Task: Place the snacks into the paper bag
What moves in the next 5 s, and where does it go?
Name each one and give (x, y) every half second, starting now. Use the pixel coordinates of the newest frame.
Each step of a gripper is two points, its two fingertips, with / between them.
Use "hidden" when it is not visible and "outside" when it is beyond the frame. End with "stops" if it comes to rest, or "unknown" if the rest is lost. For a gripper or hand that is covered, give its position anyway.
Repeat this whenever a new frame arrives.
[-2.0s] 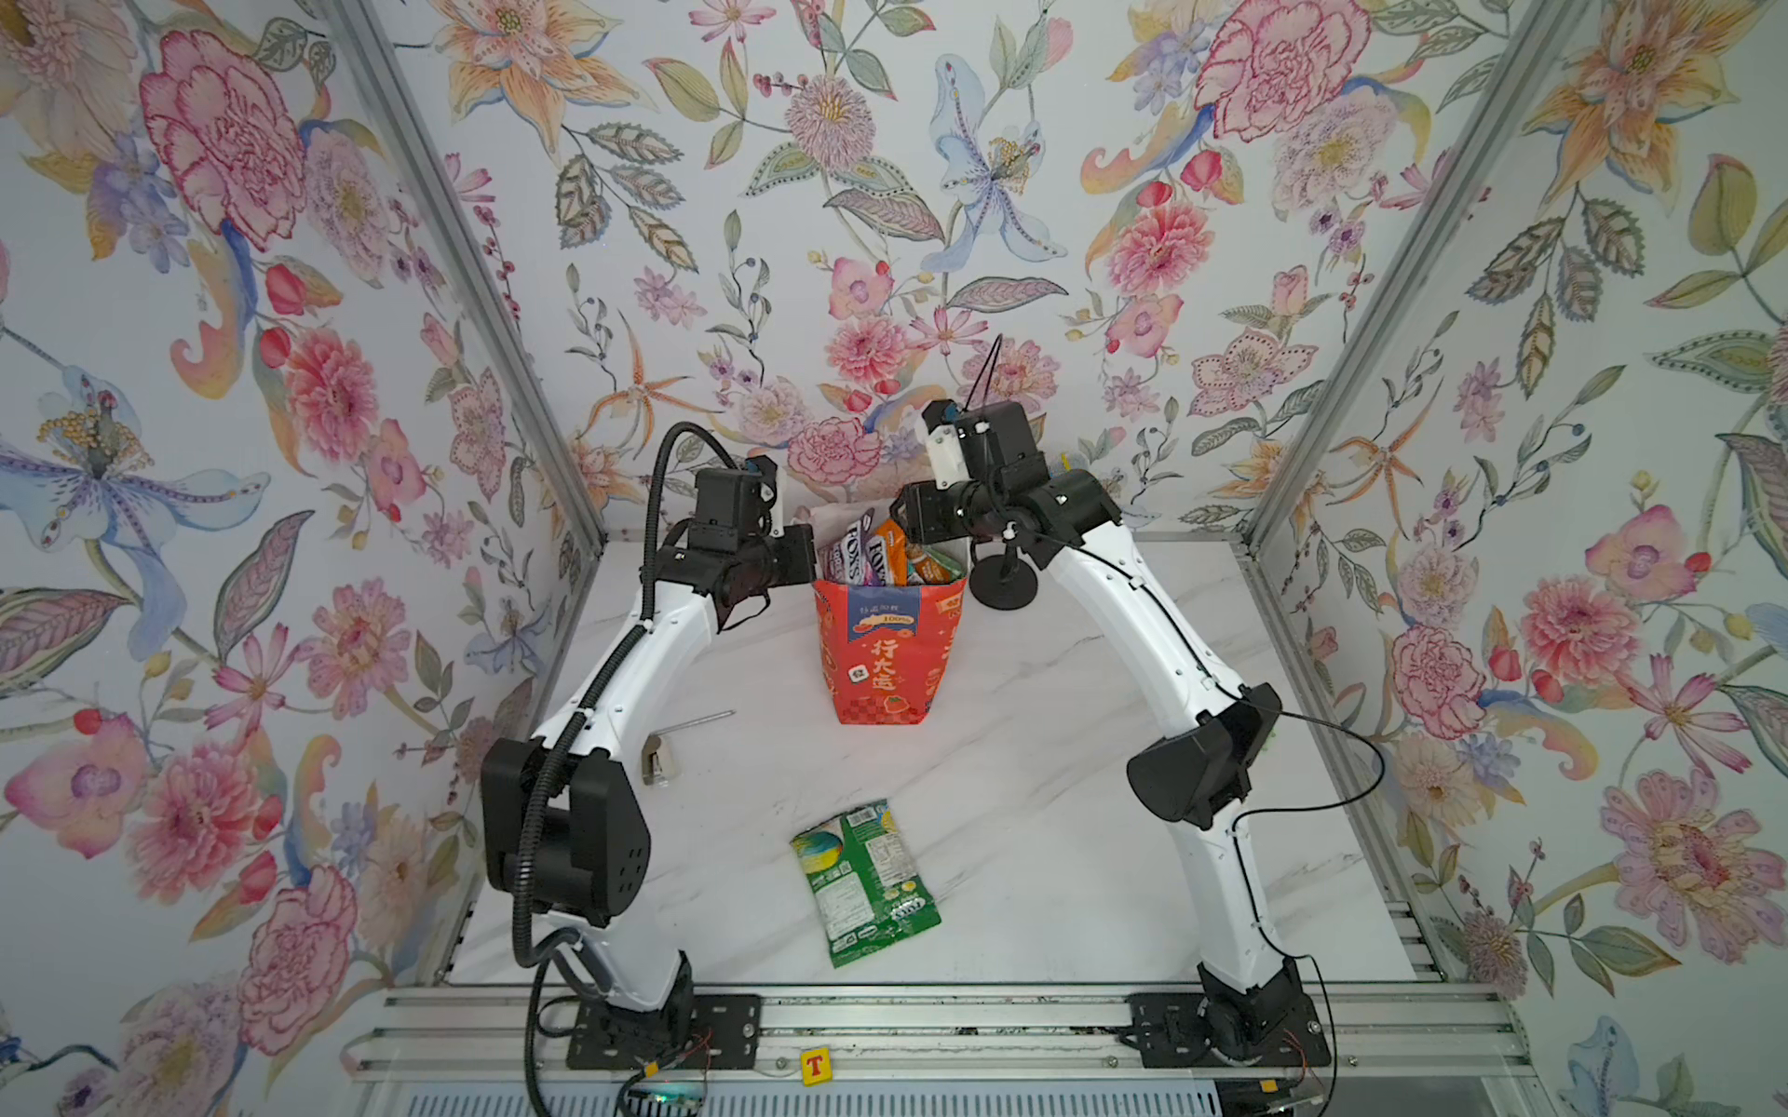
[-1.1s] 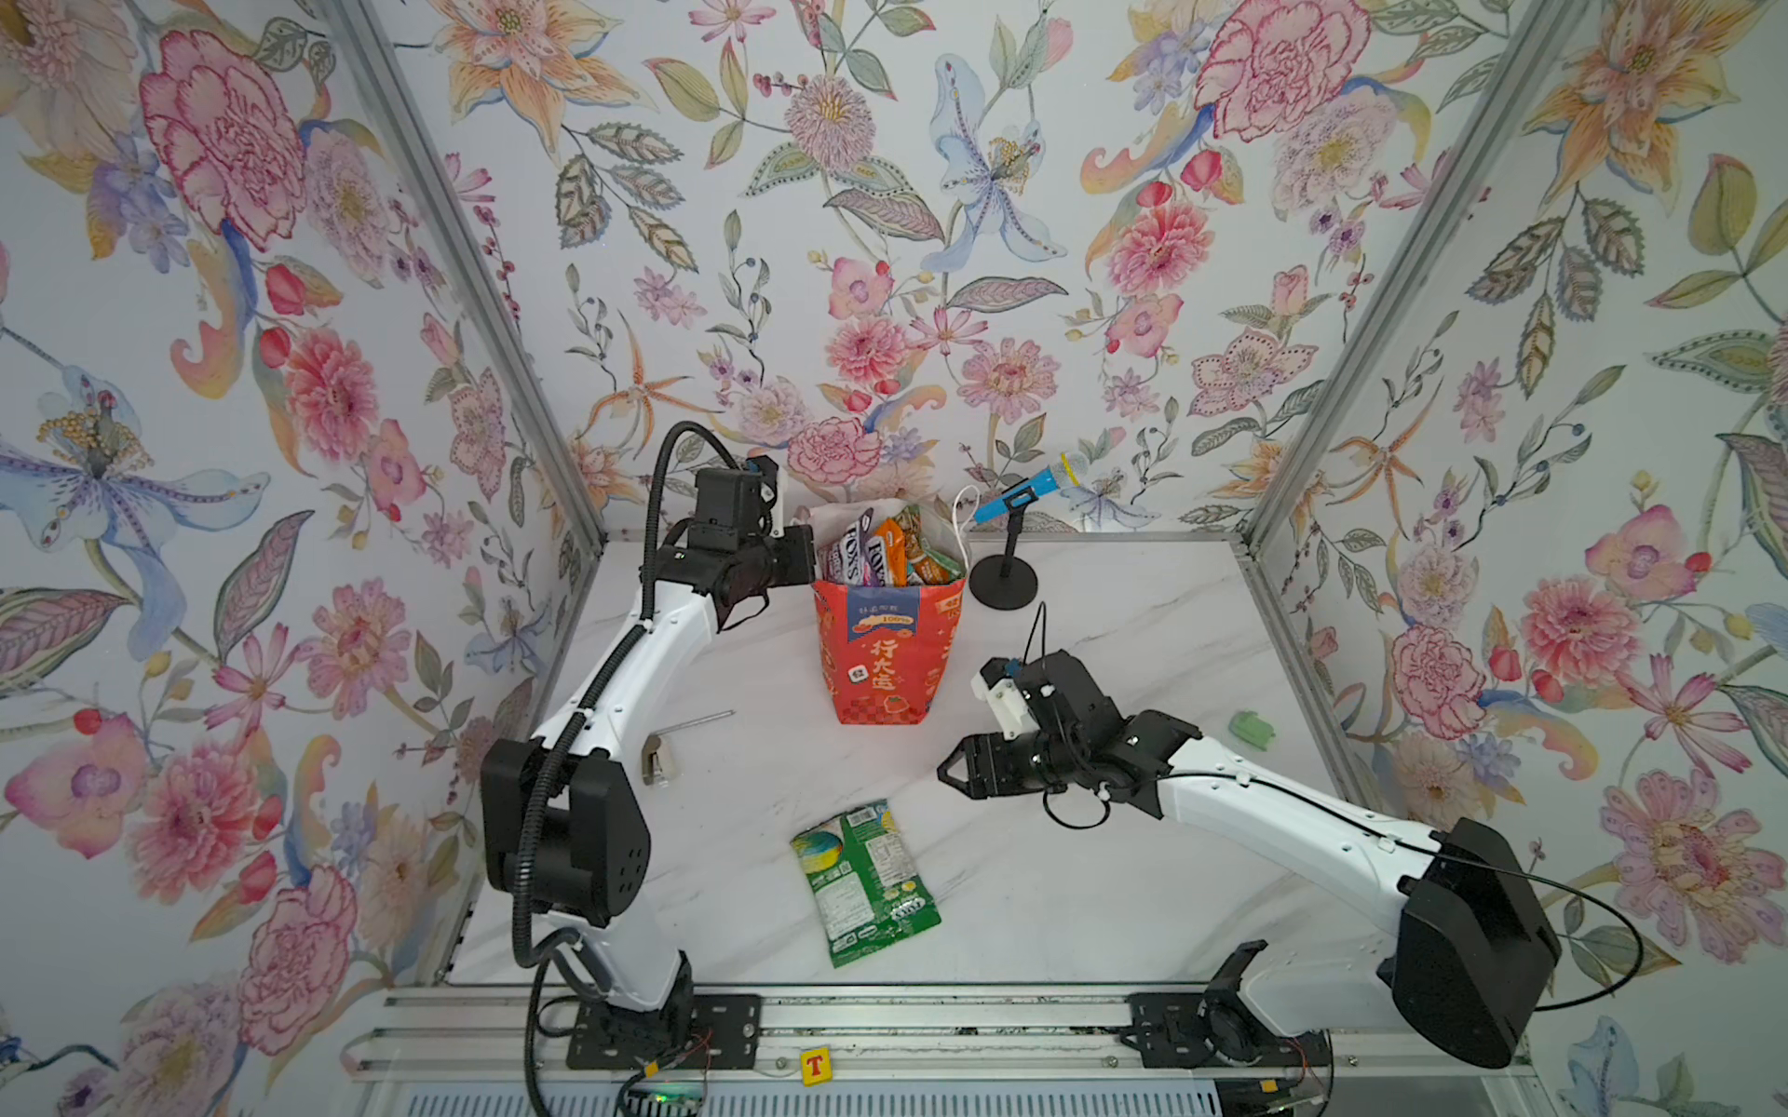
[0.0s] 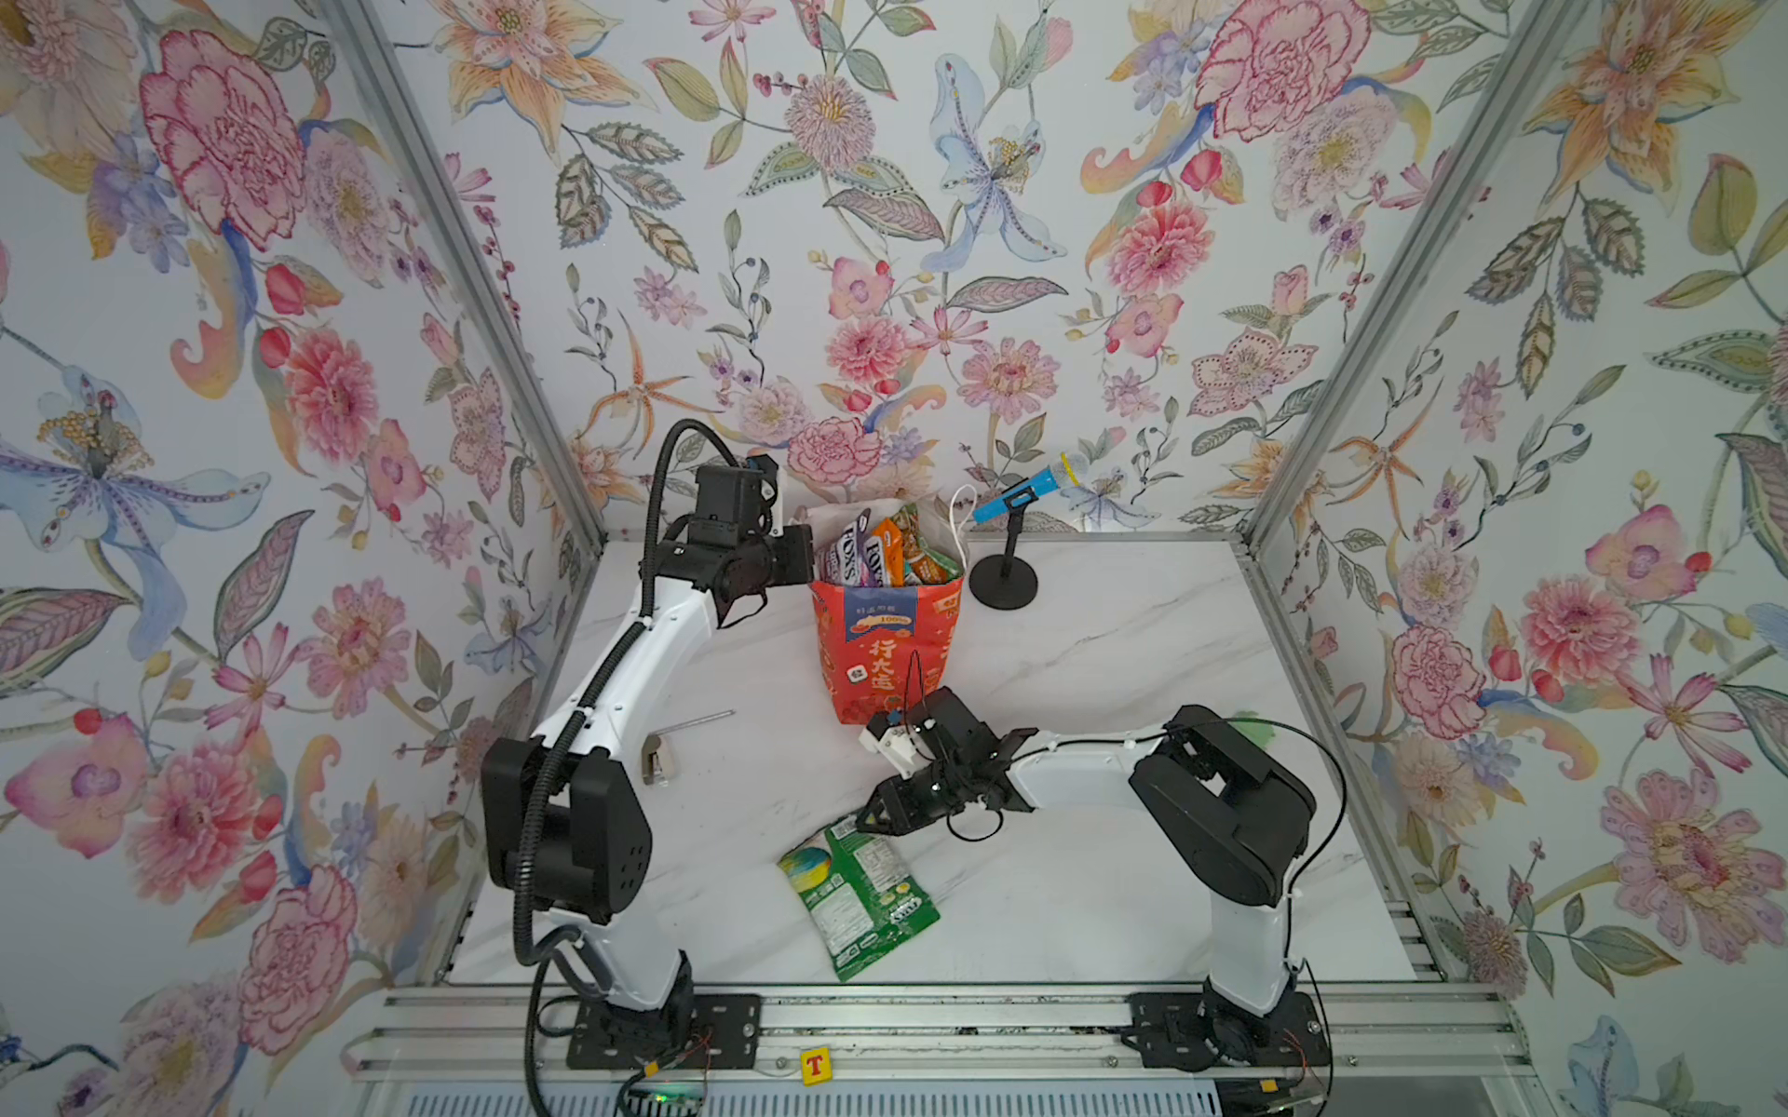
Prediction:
green snack packet: (858, 894) (876, 822) (924, 679) (960, 575) (930, 544) (895, 514) (851, 497) (846, 521) (846, 526) stops
robot's right gripper: (858, 826)/(869, 822) (882, 745)/(882, 745) (909, 638)/(910, 638) (940, 534)/(941, 534) (935, 502)/(936, 502) (884, 454)/(885, 454) (846, 427)/(847, 427) (833, 458)/(834, 458) (838, 501)/(840, 501) (830, 512)/(869, 506) (857, 453)/(890, 452)

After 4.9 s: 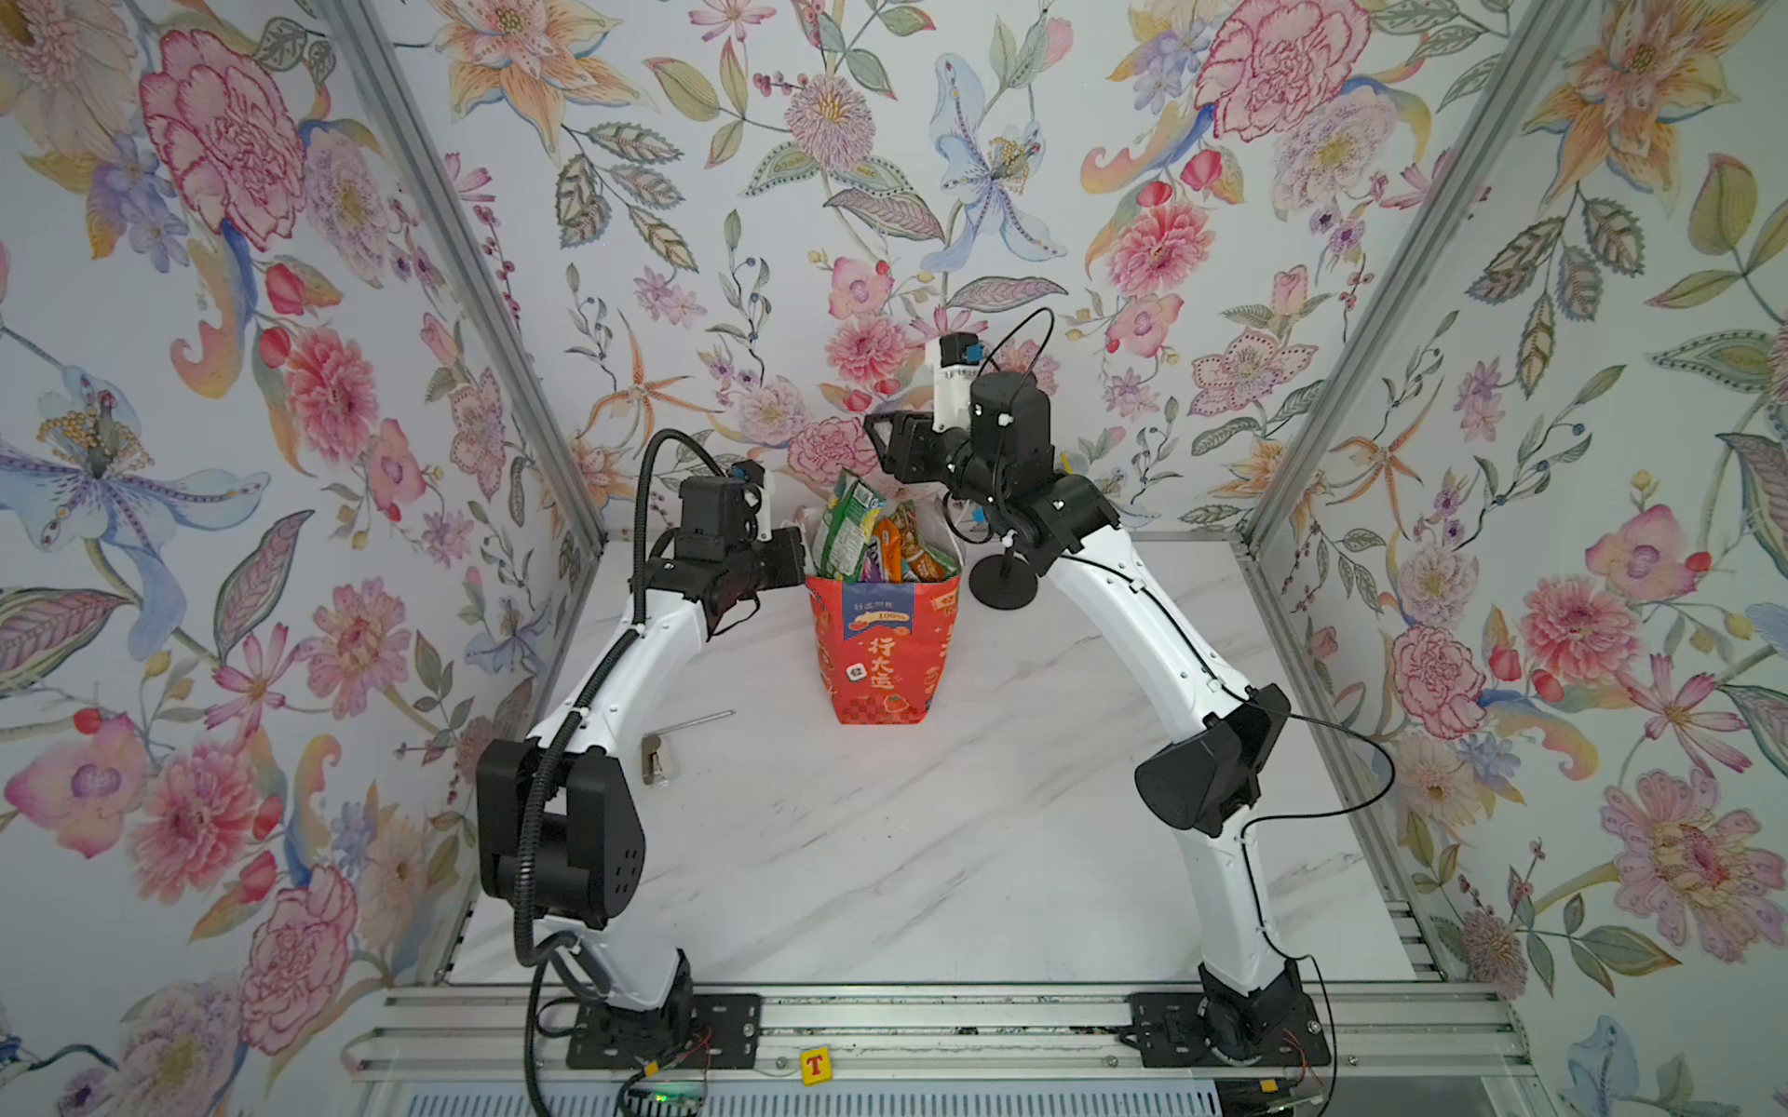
robot's left gripper: (803, 549)/(804, 549) (805, 549)/(805, 549) (802, 549)/(803, 548) (802, 549)/(803, 549) (802, 548)/(802, 548) (799, 548)/(804, 546) (784, 547)/(824, 531) (765, 556)/(820, 536) (720, 561)/(780, 560) (611, 683)/(686, 657) (594, 705)/(668, 680)
robot's right gripper: (863, 422)/(899, 421) (865, 503)/(881, 503) (821, 534)/(822, 533) (834, 545)/(836, 544) (824, 553)/(846, 546) (845, 491)/(894, 481) (906, 489)/(957, 481) (955, 486)/(1023, 480) (1039, 570)/(1109, 565) (1132, 693)/(1207, 697) (1142, 696)/(1214, 698)

